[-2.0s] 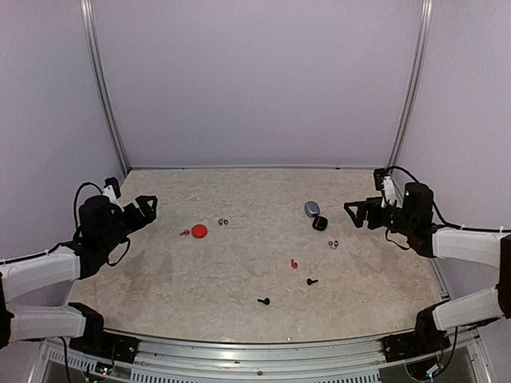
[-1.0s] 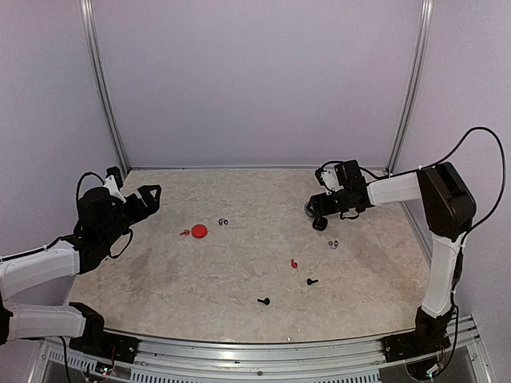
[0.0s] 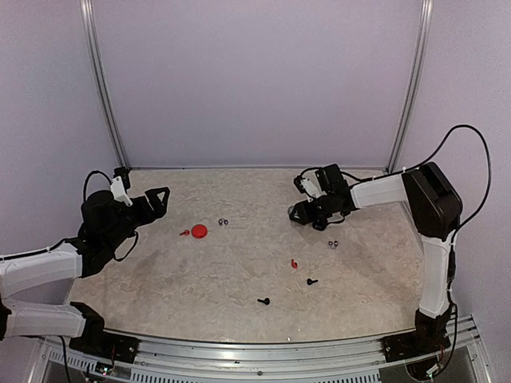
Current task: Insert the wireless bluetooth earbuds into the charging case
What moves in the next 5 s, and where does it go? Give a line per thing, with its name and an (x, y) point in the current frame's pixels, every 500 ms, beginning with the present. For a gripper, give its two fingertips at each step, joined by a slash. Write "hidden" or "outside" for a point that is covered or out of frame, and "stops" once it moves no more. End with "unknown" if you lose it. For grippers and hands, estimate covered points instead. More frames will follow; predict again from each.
purple charging case: (295, 212) (263, 193) (247, 218) (248, 225) (244, 229) (241, 241) (243, 256) (247, 264) (248, 266) (252, 245) (268, 172)
robot's left gripper: (145, 198)/(167, 190) (194, 201)/(218, 220) (231, 207)/(255, 239) (237, 212)/(257, 238) (239, 214)/(254, 235) (234, 221)/(243, 252) (245, 239)/(248, 275) (249, 245)/(250, 282) (251, 248)/(251, 285) (238, 224)/(246, 278) (202, 183)/(222, 210)
robot's right gripper: (291, 217)/(301, 214) (261, 200)/(269, 197) (246, 224)/(253, 221) (241, 227)/(249, 225) (239, 228)/(249, 223) (261, 232)/(255, 228) (263, 251)/(250, 249) (257, 260)/(247, 259) (255, 264)/(247, 264) (263, 239)/(256, 239) (277, 169)/(274, 165)

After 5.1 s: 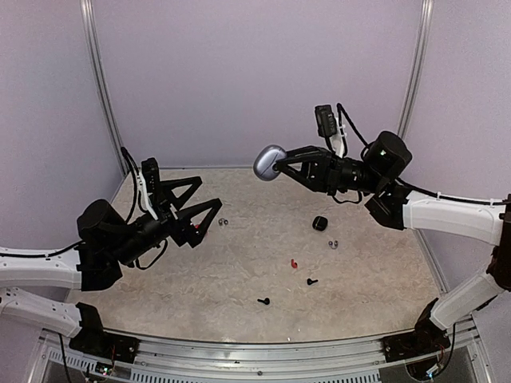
purple charging case: (270, 163) (247, 171) (246, 179) (246, 183) (245, 189) (255, 213) (259, 225) (258, 227) (252, 213) (250, 209) (250, 209)
robot's left gripper: (200, 180)/(219, 201) (232, 195)/(241, 219) (236, 188)/(243, 207) (238, 186)/(243, 197) (235, 191)/(239, 200) (245, 213)/(247, 223) (249, 224)/(251, 234) (244, 214)/(248, 243) (235, 209)/(240, 233) (245, 211)/(249, 229) (249, 210)/(253, 227)
robot's right gripper: (278, 164)/(274, 160) (254, 174)/(252, 169) (253, 183)/(251, 177) (254, 186)/(252, 179) (257, 203)/(254, 185) (264, 214)/(262, 196) (264, 232)/(264, 222) (265, 234)/(264, 225) (259, 216)/(257, 207) stops

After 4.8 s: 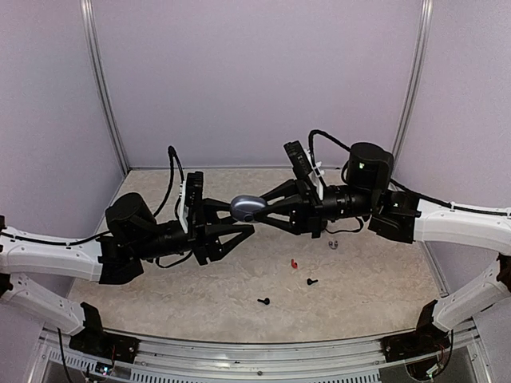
purple charging case: (249, 209) (250, 210) (252, 212) (253, 215) (251, 216) (248, 216) (236, 214) stops
robot's left gripper: (249, 211)/(253, 228) (251, 211)/(254, 226) (252, 215)/(254, 225) (253, 219)/(255, 229) (256, 226)/(258, 236) (247, 222)/(249, 231) (234, 220)/(237, 228) stops
robot's right gripper: (255, 216)/(254, 206) (256, 218)/(255, 208) (259, 222)/(257, 205) (258, 217)/(258, 200) (264, 203)/(265, 188) (275, 192)/(278, 173) (324, 186)/(334, 183) (337, 238)/(345, 237) (336, 244)/(343, 244) (332, 243)/(340, 243) (328, 242)/(337, 240)

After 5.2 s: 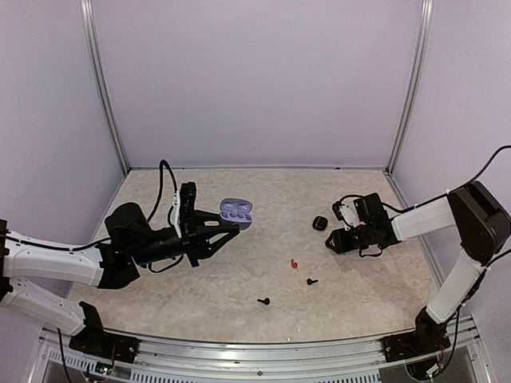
purple charging case: (236, 214) (236, 213) (232, 213) (231, 212) (230, 211) (229, 210) (228, 210) (224, 214) (216, 218) (211, 221) (206, 220)
silver clip earbud: hidden hidden hidden hidden hidden hidden hidden hidden hidden (280, 215) (246, 211)
robot's left gripper: (234, 220)/(237, 228) (233, 219)/(236, 227) (230, 219)/(233, 227) (228, 217)/(231, 225) (228, 217)/(231, 224) (227, 216)/(230, 223) (227, 215)/(230, 223) (222, 220)/(226, 227) (213, 224)/(217, 231) (209, 229)/(214, 236) (205, 225)/(210, 232)
robot's right gripper: (326, 244)/(336, 241) (324, 242)/(332, 240) (318, 246)/(325, 243) (307, 252)/(319, 245) (306, 250)/(320, 244) (310, 257)/(324, 251) (307, 254)/(319, 250) (308, 254)/(316, 251) (298, 243)/(306, 240) (271, 211)/(278, 209) (237, 206)/(242, 203)

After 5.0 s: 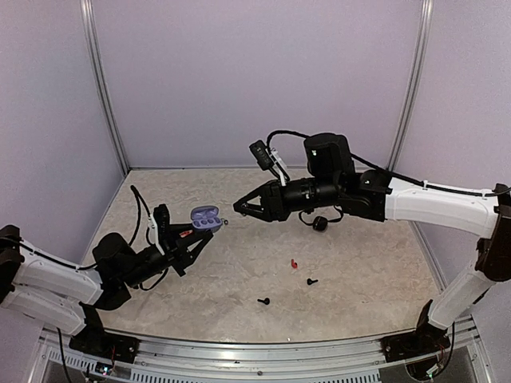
purple charging case: (206, 219) (206, 219) (208, 220) (206, 220) (204, 219) (194, 219) (180, 218) (180, 219) stops
silver clip earbud: (244, 211) (230, 218) (221, 219) (219, 223) (218, 228) (249, 297) (256, 303) (256, 303) (256, 303) hidden hidden
robot's left gripper: (205, 225)/(210, 232) (205, 224)/(210, 231) (208, 226)/(213, 234) (207, 224)/(212, 232) (205, 225)/(210, 232) (198, 225)/(203, 232) (181, 224)/(186, 230) (182, 226)/(187, 232) stops
robot's right gripper: (236, 207)/(241, 204) (219, 217)/(224, 213) (212, 221)/(218, 217) (207, 218)/(214, 214) (206, 218)/(214, 213) (208, 221)/(220, 213) (250, 259)/(259, 249) (249, 292)/(257, 281) (252, 307)/(260, 296) stops

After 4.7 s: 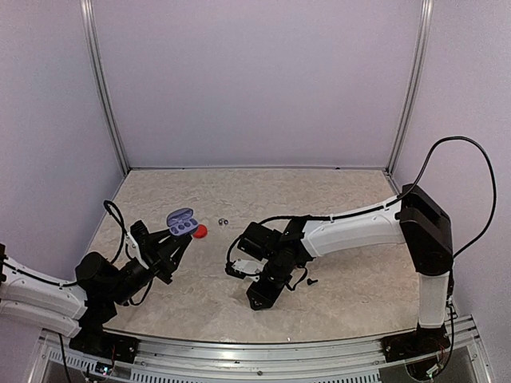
robot's right gripper: (254, 309)/(260, 299) (253, 308)/(259, 300) (250, 297)/(255, 291) (221, 237)/(227, 231) (200, 206)/(206, 200) (184, 211)/(190, 206) (176, 217)/(182, 211) (176, 221)/(182, 215) stops

